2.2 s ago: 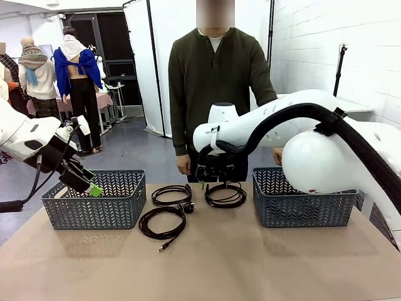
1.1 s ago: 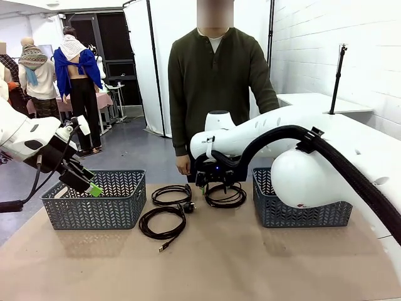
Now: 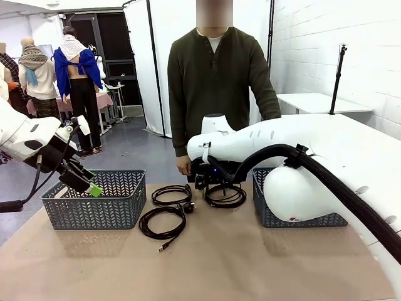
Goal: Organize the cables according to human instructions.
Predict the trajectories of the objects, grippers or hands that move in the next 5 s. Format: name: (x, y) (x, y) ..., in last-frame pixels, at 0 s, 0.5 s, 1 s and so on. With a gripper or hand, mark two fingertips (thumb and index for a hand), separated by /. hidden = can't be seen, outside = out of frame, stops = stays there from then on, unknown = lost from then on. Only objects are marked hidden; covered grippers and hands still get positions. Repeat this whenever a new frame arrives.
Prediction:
coiled thin black cable: (226, 195) (226, 195) (230, 195) (231, 193) (227, 186) (226, 166) (253, 157) (258, 158) (263, 158) (268, 158) (278, 157)
hand on the right: outside outside outside outside (281, 164)/(294, 166) (279, 164)/(294, 166) (279, 164)/(294, 166) (269, 165)/(280, 167) (258, 166)/(265, 169) (250, 167)/(254, 170) (250, 168)/(253, 170)
robot's right gripper: (224, 196)/(203, 197) (223, 197)/(204, 198) (217, 197)/(208, 198) (214, 197)/(212, 197) (209, 186)/(207, 186) (212, 174)/(209, 175) (243, 169)/(242, 171) (265, 172)/(264, 173) (261, 172)/(260, 173) (261, 172)/(261, 173) (276, 169)/(275, 170)

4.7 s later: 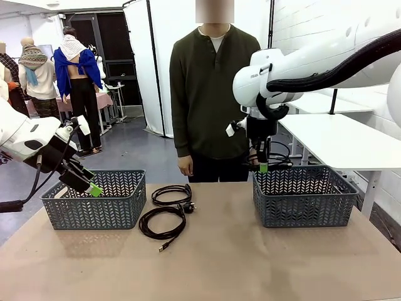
coiled thin black cable: (270, 157) (284, 157) (294, 159) (294, 162) (294, 196) (294, 200) stops
robot's right gripper: (264, 171)/(263, 172) (283, 169)/(283, 170) (295, 173)/(296, 175) (298, 175)/(299, 177) (297, 175)/(299, 180) (295, 167)/(300, 178) (297, 164)/(302, 176) (296, 164)/(301, 176) (283, 155)/(280, 166) (266, 157)/(257, 169) (262, 173)/(253, 190)

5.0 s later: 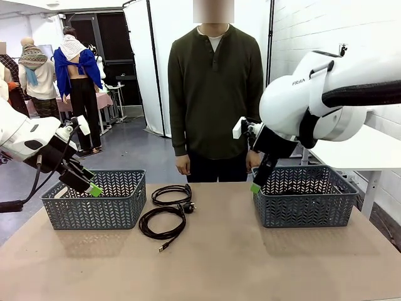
hand on the left: (189, 173)/(188, 175) (189, 173)/(188, 175) (192, 173)/(190, 174) (198, 170)/(196, 172) (201, 169)/(199, 170) (199, 169)/(197, 171) (193, 170)/(192, 172) (188, 170)/(186, 172) stops
hand on the right: (247, 170)/(250, 172) (250, 169)/(253, 171) (266, 165)/(272, 168) (280, 163)/(294, 165) stops
robot's right gripper: (262, 173)/(253, 190) (262, 176)/(253, 193) (262, 175)/(253, 192) (262, 175)/(253, 192) (262, 175)/(253, 192) (262, 175)/(253, 192) (258, 173)/(248, 189) (235, 171)/(216, 180) (218, 177)/(194, 182) (212, 183)/(188, 188) (212, 181)/(188, 186)

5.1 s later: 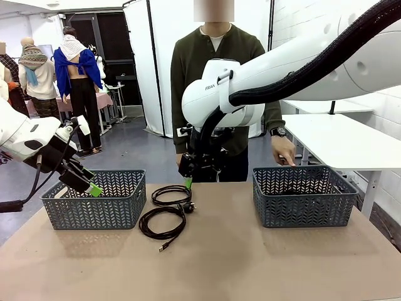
robot's right gripper: (212, 181)/(188, 186) (208, 186)/(183, 189) (200, 198)/(174, 200) (197, 204)/(171, 205) (198, 205)/(173, 207) (198, 205)/(173, 207) (196, 211)/(171, 212) (198, 214)/(173, 215) (201, 215)/(177, 217) (202, 216)/(178, 218) (202, 218)/(178, 220)

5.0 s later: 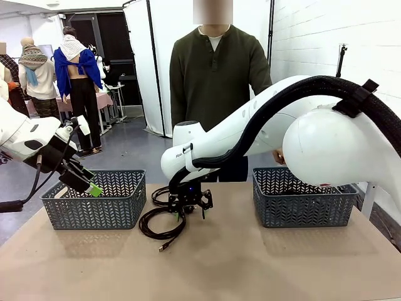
coiled black USB cable: (162, 224) (162, 224) (162, 224) (167, 224) (170, 221) (169, 213) (180, 202) (199, 192) (219, 188) (223, 187) (229, 183)
hand on the right: (280, 164)/(294, 166) (280, 164)/(294, 166) (280, 164)/(294, 166) (280, 164)/(294, 166) (280, 164)/(294, 166) (280, 163)/(294, 166) (279, 162)/(294, 165) (272, 162)/(283, 166) (252, 166)/(256, 168) (247, 168)/(251, 169) (248, 168)/(251, 169)
robot's right gripper: (202, 218)/(178, 220) (204, 218)/(180, 221) (202, 220)/(178, 222) (195, 220)/(183, 221) (192, 220)/(189, 220) (192, 215)/(189, 216) (195, 203)/(192, 204) (214, 185)/(211, 186) (230, 181)/(229, 182) (230, 181)/(229, 182) (232, 176)/(231, 177)

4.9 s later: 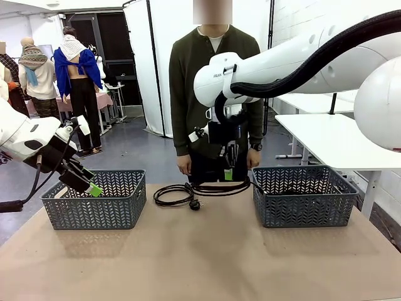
coiled black USB cable: (223, 186) (253, 174) (282, 162) (291, 164) (290, 164) (293, 165) (297, 169) (296, 170) (293, 179) (292, 194) (291, 198)
robot's right gripper: (230, 179)/(229, 180) (253, 163)/(253, 164) (276, 155)/(276, 156) (285, 156)/(286, 158) (285, 157)/(285, 158) (286, 155)/(287, 157) (291, 162)/(292, 163) (289, 163)/(289, 164) (286, 162)/(287, 164) (285, 160)/(287, 165) (284, 154)/(290, 164)

